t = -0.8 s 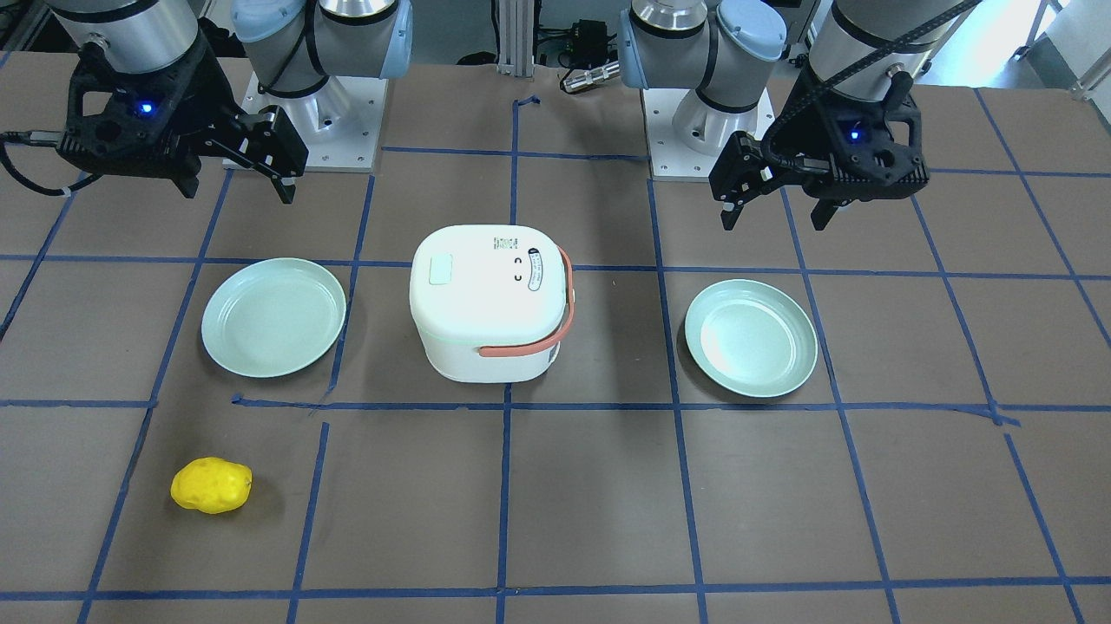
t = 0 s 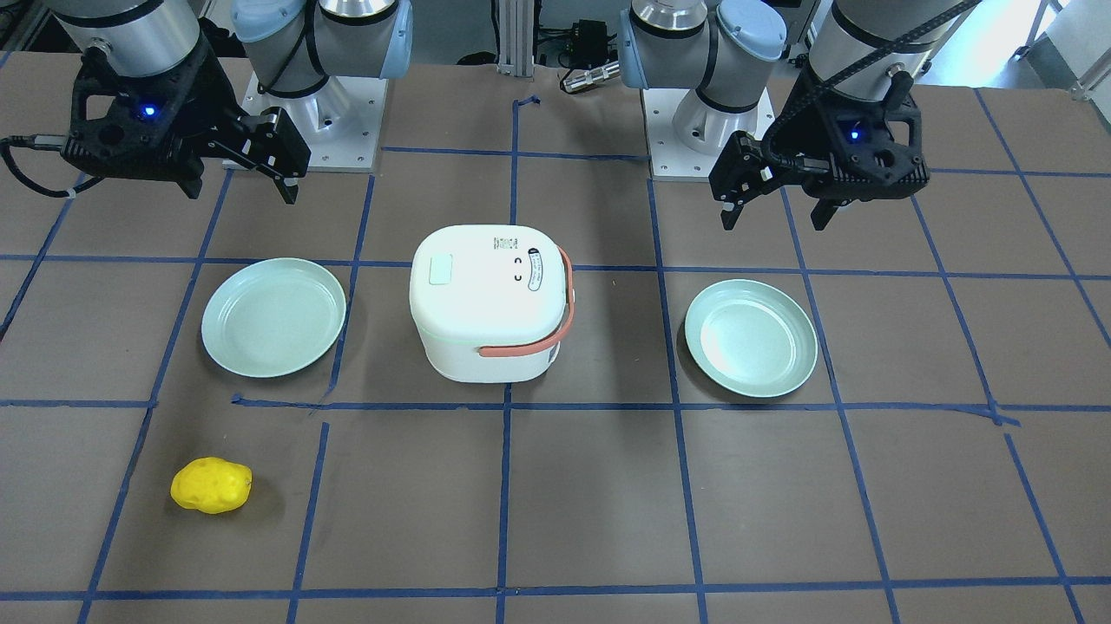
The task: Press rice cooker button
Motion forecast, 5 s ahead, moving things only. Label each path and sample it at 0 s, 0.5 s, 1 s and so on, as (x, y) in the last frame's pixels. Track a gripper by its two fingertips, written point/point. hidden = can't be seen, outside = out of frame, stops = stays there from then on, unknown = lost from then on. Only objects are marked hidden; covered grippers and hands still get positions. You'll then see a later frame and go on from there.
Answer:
robot's right gripper: (289, 197)/(200, 191) (286, 192)/(196, 186) (287, 185)/(196, 179) (295, 187)/(223, 183) (304, 194)/(302, 194) (359, 214)/(359, 214) (409, 244)/(409, 244) (428, 253)/(428, 253) (438, 255)/(438, 255) stops

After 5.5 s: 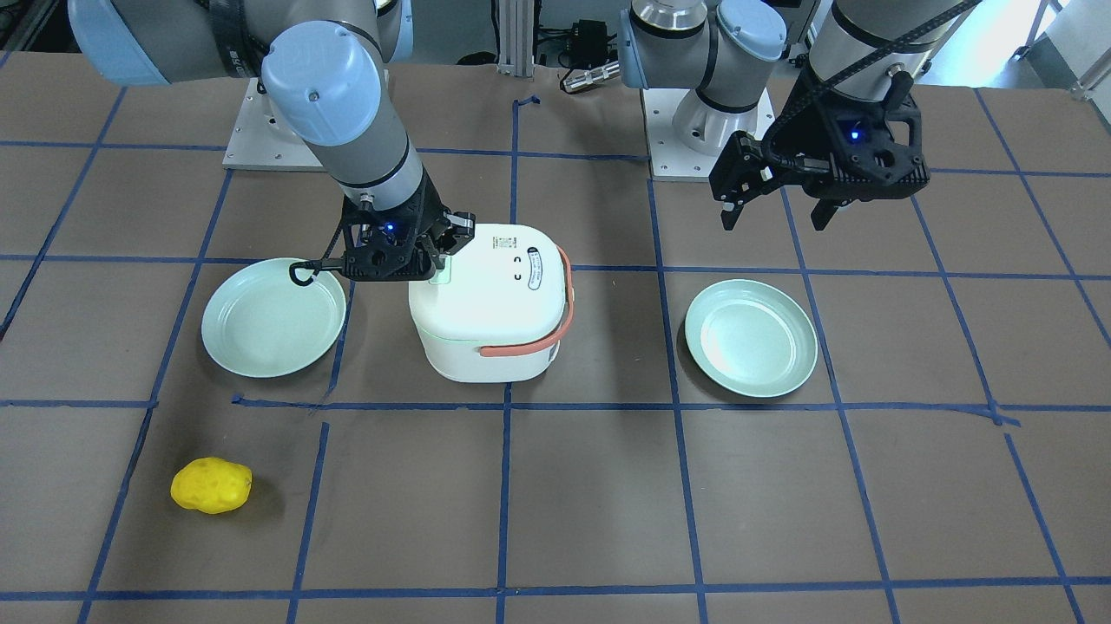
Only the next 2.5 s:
robot's right gripper: (438, 262)/(438, 262) (447, 250)/(410, 247) (411, 233)/(326, 222) (329, 235)/(239, 225) (283, 221)/(191, 214) (281, 218)/(189, 212)

